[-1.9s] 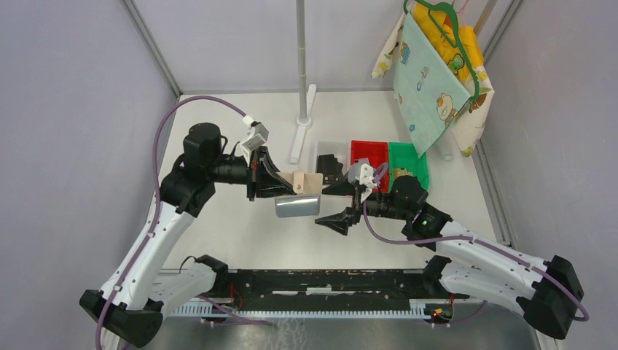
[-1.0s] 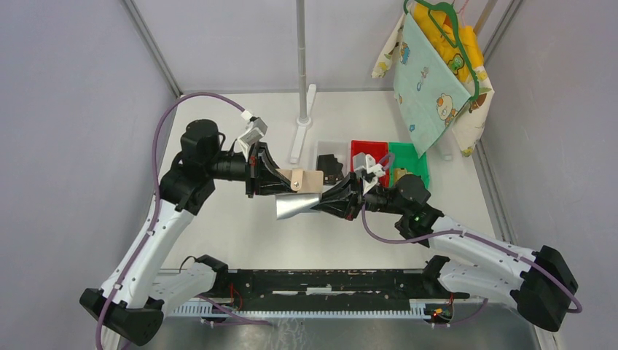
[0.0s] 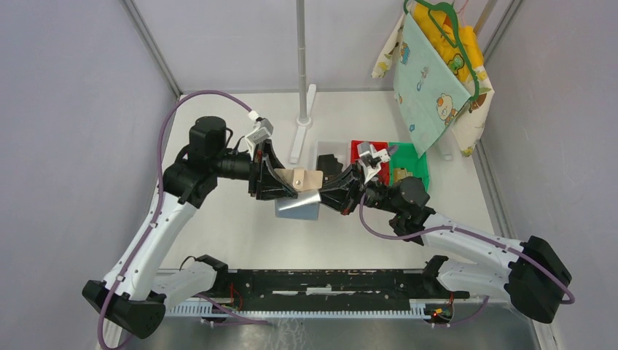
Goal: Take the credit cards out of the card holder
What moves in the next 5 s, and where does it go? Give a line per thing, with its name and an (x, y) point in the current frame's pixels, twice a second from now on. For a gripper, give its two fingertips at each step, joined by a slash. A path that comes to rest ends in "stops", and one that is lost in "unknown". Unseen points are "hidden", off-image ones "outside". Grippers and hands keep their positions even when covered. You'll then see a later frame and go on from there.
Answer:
beige card holder with clear sleeves: (298, 193) (297, 194) (293, 197) (298, 184) (303, 171) (304, 172) (304, 174) (303, 178) (301, 182) (305, 186) (304, 189)
robot's left gripper: (298, 184)/(298, 194) (287, 171)/(288, 199) (286, 187)/(286, 190) (296, 167)/(296, 167) (296, 163)/(296, 163) (296, 163)/(296, 163) (296, 165)/(296, 165) (296, 167)/(296, 167) (296, 171)/(296, 171) (295, 153)/(293, 167) (288, 179)/(284, 203)
robot's right gripper: (307, 192)/(307, 192) (302, 184)/(302, 184) (299, 193)/(299, 193) (310, 211)/(309, 198) (318, 195)/(319, 193) (320, 185)/(320, 184) (321, 179)/(325, 163) (302, 189)/(304, 164) (303, 172)/(303, 171) (303, 185)/(304, 185) (296, 190)/(296, 189)

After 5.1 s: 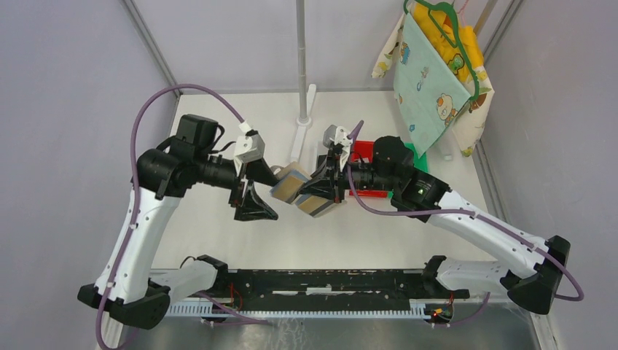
beige card holder with clear sleeves: (303, 189) (302, 185) (301, 192) (303, 190) (303, 184) (294, 165) (288, 153) (285, 152) (282, 152) (282, 156) (282, 161)
first gold credit card: (316, 201) (315, 197) (312, 204) (314, 203) (314, 198) (306, 175) (300, 161) (296, 160) (294, 160) (293, 168) (292, 176)
robot's left gripper: (281, 185)/(279, 215) (277, 188)/(276, 218) (284, 189)/(284, 193) (286, 193)/(286, 197) (291, 188)/(291, 189) (278, 156)/(278, 157) (277, 158)/(278, 159) (277, 159)/(278, 159) (275, 158)/(276, 158) (273, 163)/(275, 164) (279, 173)/(279, 174)
robot's right gripper: (299, 186)/(299, 186) (301, 180)/(301, 180) (294, 188)/(294, 188) (292, 184)/(292, 184) (297, 177)/(301, 151) (321, 154)/(326, 139) (303, 163)/(302, 158) (285, 166)/(285, 163) (280, 162)/(279, 162) (276, 165)/(276, 165) (282, 169)/(282, 169)

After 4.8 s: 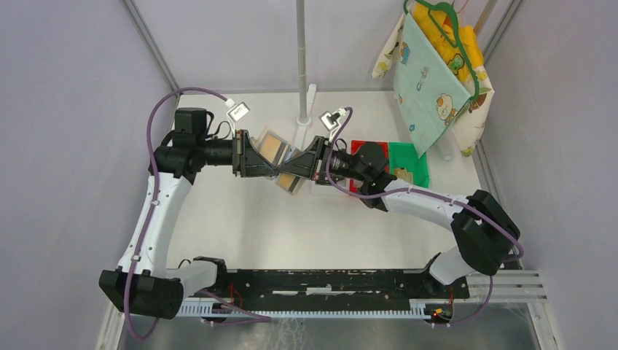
first gold credit card: (292, 175) (293, 176) (289, 170) (289, 177) (291, 177) (291, 176) (291, 174) (318, 167) (360, 163) (390, 175) (405, 180)
robot's right gripper: (278, 166)/(278, 166) (284, 170)/(284, 170) (284, 169)/(283, 166) (281, 163)/(280, 163) (287, 170)/(287, 170) (289, 173)/(287, 170) (286, 169)/(286, 169) (319, 183)/(319, 183) (371, 160)/(371, 160) (403, 172)/(403, 172) (405, 172)/(405, 172)

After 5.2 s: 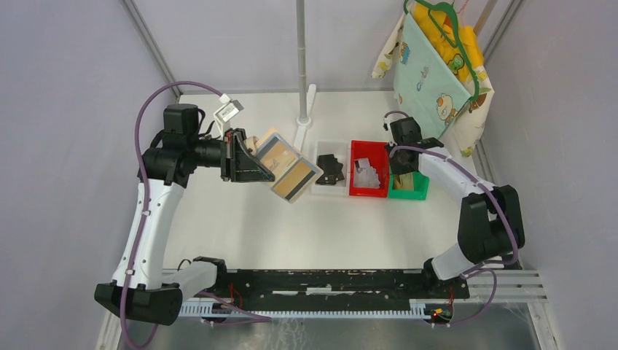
beige card holder with clear sleeves: (287, 166) (288, 166) (287, 167) (286, 169) (287, 183) (287, 198) (284, 194) (284, 185) (286, 171) (288, 159) (288, 164)
first gold credit card: (405, 180) (386, 181) (378, 182) (372, 183) (370, 182) (370, 181) (368, 181) (370, 183) hidden hidden hidden
second gold credit card: (295, 181) (296, 180) (296, 181) (296, 182) (294, 198) (292, 213) (289, 207) (287, 200) (283, 187) (279, 176) (279, 180)
clear bin: (331, 168) (313, 170) (305, 171) (300, 172) stops
red bin: (369, 169) (350, 170) (342, 171) (336, 173) stops
green bin: (408, 171) (389, 172) (381, 173) (375, 174) stops
robot's left gripper: (275, 176)/(275, 177) (275, 176)/(275, 177) (275, 176)/(274, 177) (275, 177)/(274, 178) (279, 198)/(279, 199) (278, 208)/(277, 209) (279, 210)/(278, 212) (282, 193)/(278, 219) (282, 178)/(282, 197) (284, 183)/(284, 184) (282, 189)/(283, 190)
robot's right gripper: (399, 171)/(399, 171) (380, 176)/(380, 176) (366, 179)/(372, 177) (364, 163)/(384, 156) (325, 160)/(334, 136) (292, 198)/(290, 173) (284, 197)/(284, 196) (287, 176)/(287, 176) (293, 157)/(293, 157) (293, 162)/(293, 155) (288, 177)/(288, 166)

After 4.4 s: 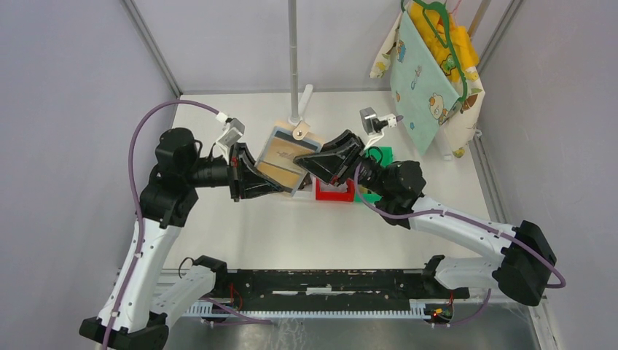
beige card holder with clear sleeves: (288, 159) (288, 163) (289, 168) (289, 171) (288, 174) (287, 175) (286, 176) (286, 175) (290, 177) (290, 180) (286, 180)
second gold credit card: (279, 175) (279, 180) (278, 185) (278, 188) (278, 191) (276, 188) (273, 184) (273, 180) (276, 184) stops
robot's left gripper: (284, 184)/(284, 185) (283, 188)/(283, 189) (281, 195)/(281, 195) (279, 199)/(279, 199) (278, 200)/(278, 201) (276, 204)/(276, 205) (280, 195)/(279, 206) (283, 185)/(282, 197) (282, 189)/(281, 193) stops
robot's right gripper: (294, 158)/(294, 154) (288, 176)/(288, 164) (289, 185)/(289, 172) (305, 164)/(306, 147) (300, 173)/(299, 157) (293, 173)/(293, 173) (300, 172)/(300, 171) (303, 173)/(303, 172) (306, 175)/(306, 174) (321, 168)/(324, 154) (312, 172)/(314, 157)

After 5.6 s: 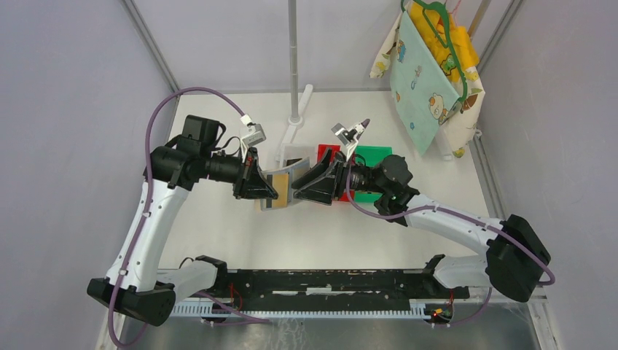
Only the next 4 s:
beige card holder with clear sleeves: (286, 185) (280, 189) (276, 190) (275, 191) (271, 196) (274, 194) stops
second gold credit card: (277, 190) (274, 193) (272, 193) (271, 193) (267, 196) (276, 195) (280, 194) (287, 193) (314, 183)
robot's right gripper: (294, 194)/(291, 186) (285, 198)/(284, 193) (278, 193)/(277, 191) (277, 193)/(276, 192) (273, 197)/(273, 197) (283, 194)/(283, 194) (288, 195)/(288, 194) (282, 191)/(282, 191) (317, 177)/(317, 177)

